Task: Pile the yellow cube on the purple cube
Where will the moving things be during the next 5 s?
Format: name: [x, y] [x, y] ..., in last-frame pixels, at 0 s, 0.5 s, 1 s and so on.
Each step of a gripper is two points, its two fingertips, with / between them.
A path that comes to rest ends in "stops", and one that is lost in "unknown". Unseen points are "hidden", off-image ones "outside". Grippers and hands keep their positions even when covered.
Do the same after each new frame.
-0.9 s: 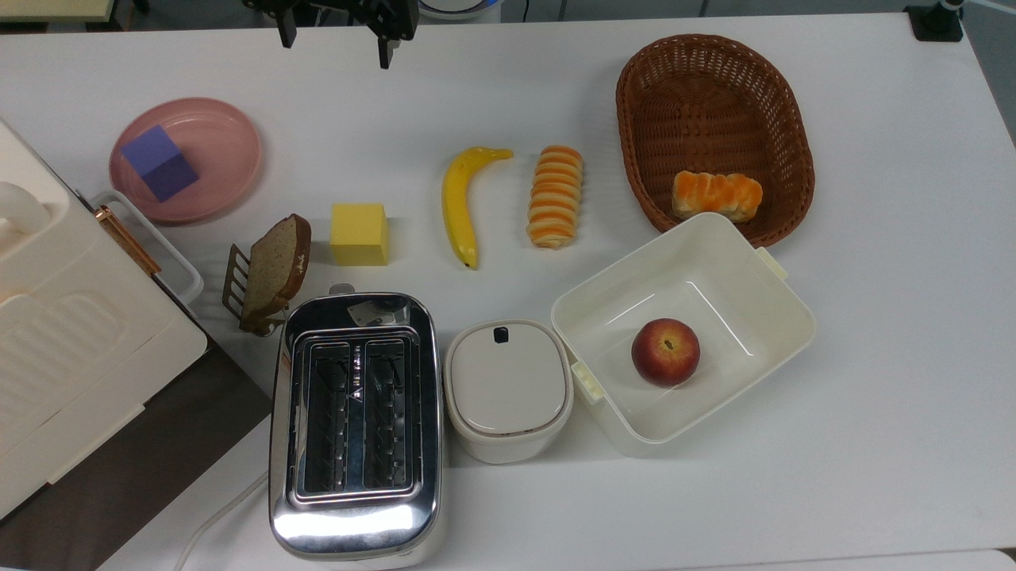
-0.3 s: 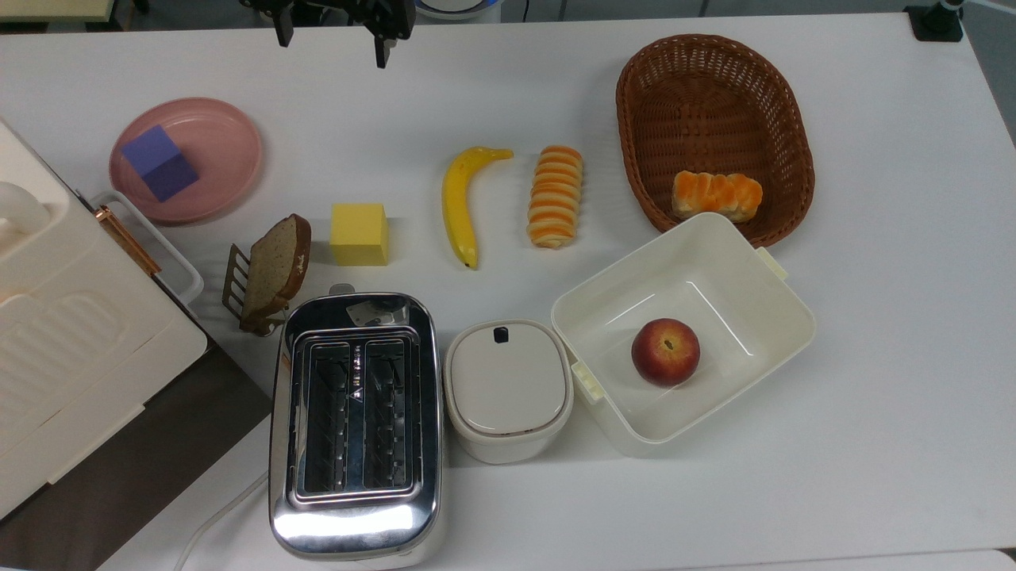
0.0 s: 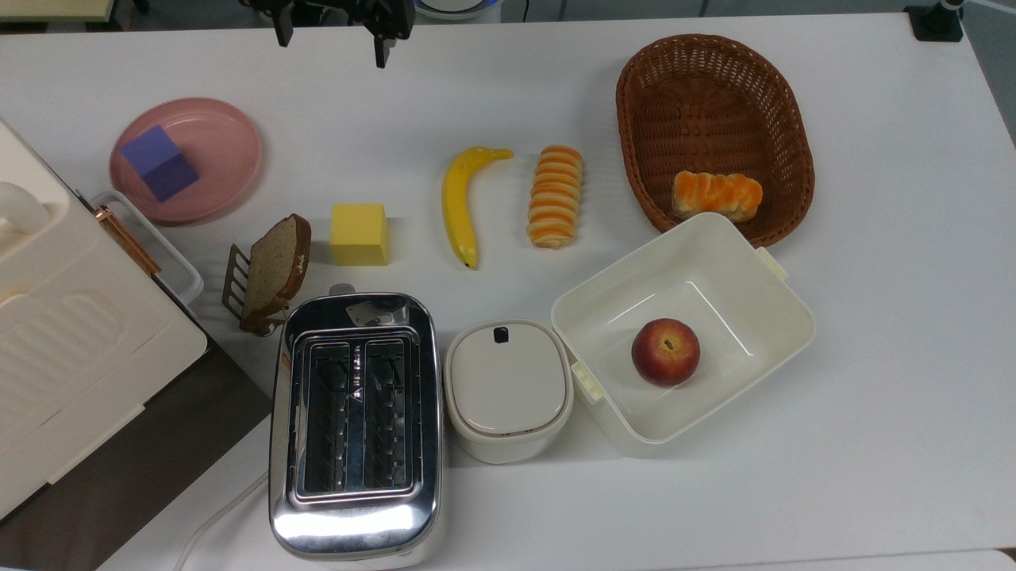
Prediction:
gripper: [288, 40]/[377, 59] [278, 39]/[366, 58] [233, 23]/[320, 47] [224, 26]/[310, 50] [230, 33]/[316, 56] [252, 53]/[333, 73] [281, 108]/[358, 124] [343, 179]/[415, 188] [323, 201]/[393, 212] [304, 208]/[373, 220] [304, 209]/[373, 221]

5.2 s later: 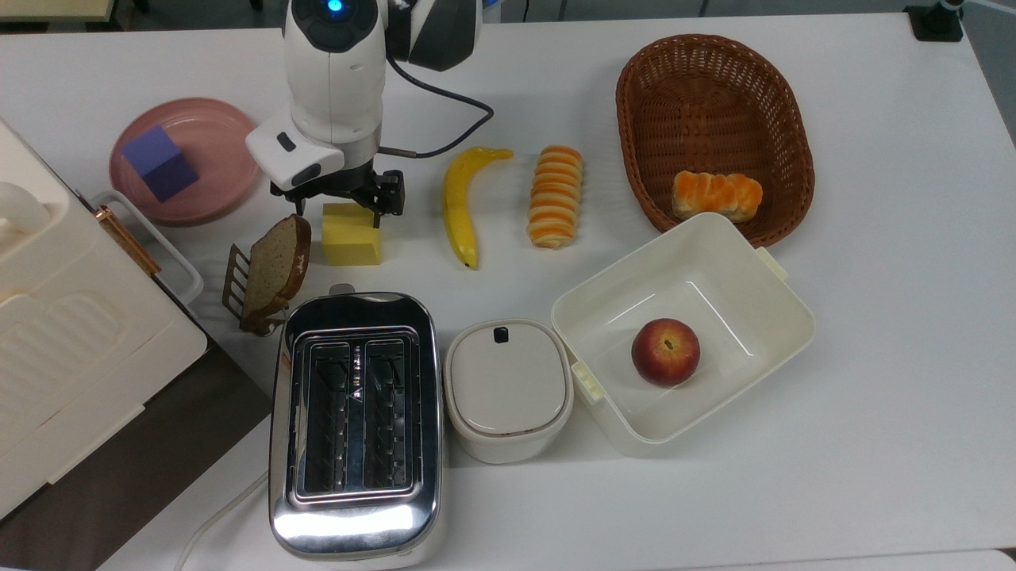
yellow cube: [351, 233] [351, 233] [346, 233] [340, 234] [337, 196] [274, 136] [192, 109] [144, 101] [135, 120] [137, 127] [138, 129]
gripper: [305, 210]/[375, 221] [307, 212]/[378, 224] [311, 220]/[378, 230] [320, 227]/[365, 234] [316, 184]/[365, 195] [271, 123]/[322, 137] [153, 78]/[195, 102] [128, 83]/[166, 109] [124, 103]/[161, 129] [123, 110]/[161, 134] [120, 106]/[166, 138]

